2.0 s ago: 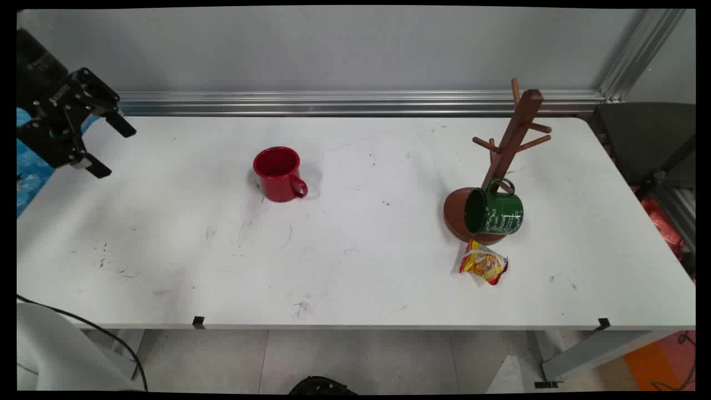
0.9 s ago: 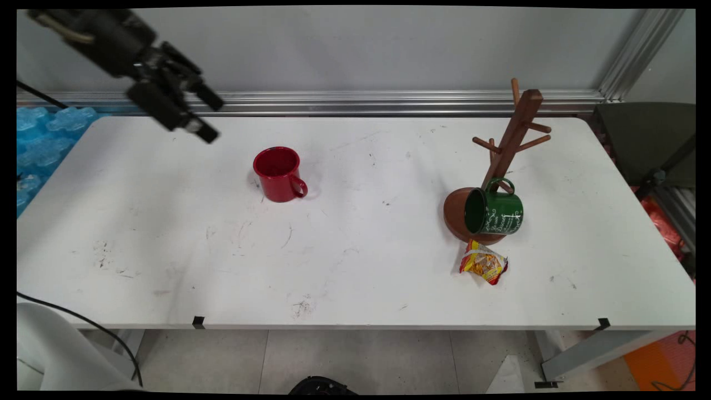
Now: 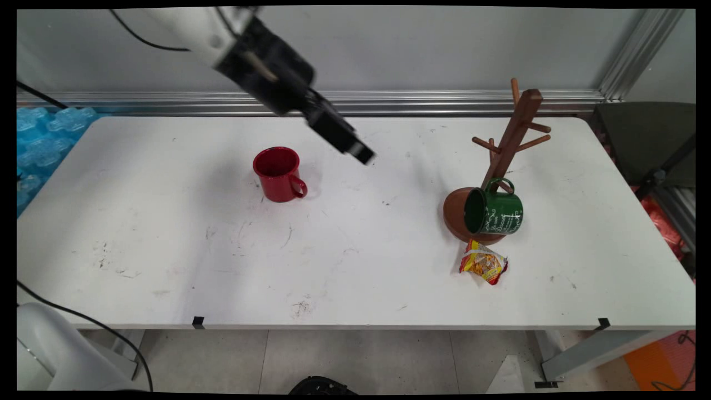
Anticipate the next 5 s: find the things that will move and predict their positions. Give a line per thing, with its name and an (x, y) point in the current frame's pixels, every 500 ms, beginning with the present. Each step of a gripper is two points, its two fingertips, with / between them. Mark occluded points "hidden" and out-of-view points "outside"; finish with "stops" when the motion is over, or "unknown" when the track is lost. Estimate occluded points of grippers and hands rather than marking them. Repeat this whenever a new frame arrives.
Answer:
black robot gripper: (370, 159)/(355, 139) (434, 181)/(418, 174) (475, 202)/(455, 200) (490, 211)/(468, 211) (503, 214)/(480, 216) (511, 216)/(489, 219) (501, 217)/(490, 219) stops

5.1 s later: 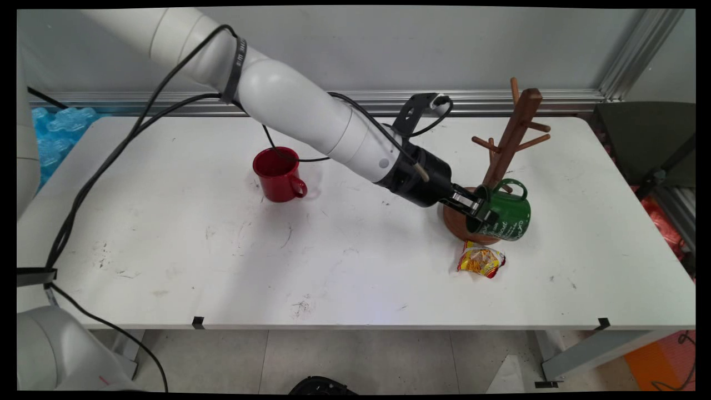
green mug: (501, 212) (493, 223) (453, 226) (403, 207) (351, 185) (319, 181) (295, 183) (271, 186) (266, 193) (266, 201) (265, 209)
black robot gripper: (497, 220)/(493, 221) (486, 229)/(483, 229) (444, 236)/(446, 230) (391, 217)/(396, 210) (337, 194)/(343, 186) (305, 190)/(311, 182) (281, 193)/(288, 185) (257, 196)/(264, 187) (253, 203)/(259, 194) (254, 211)/(260, 203) (254, 219)/(260, 211)

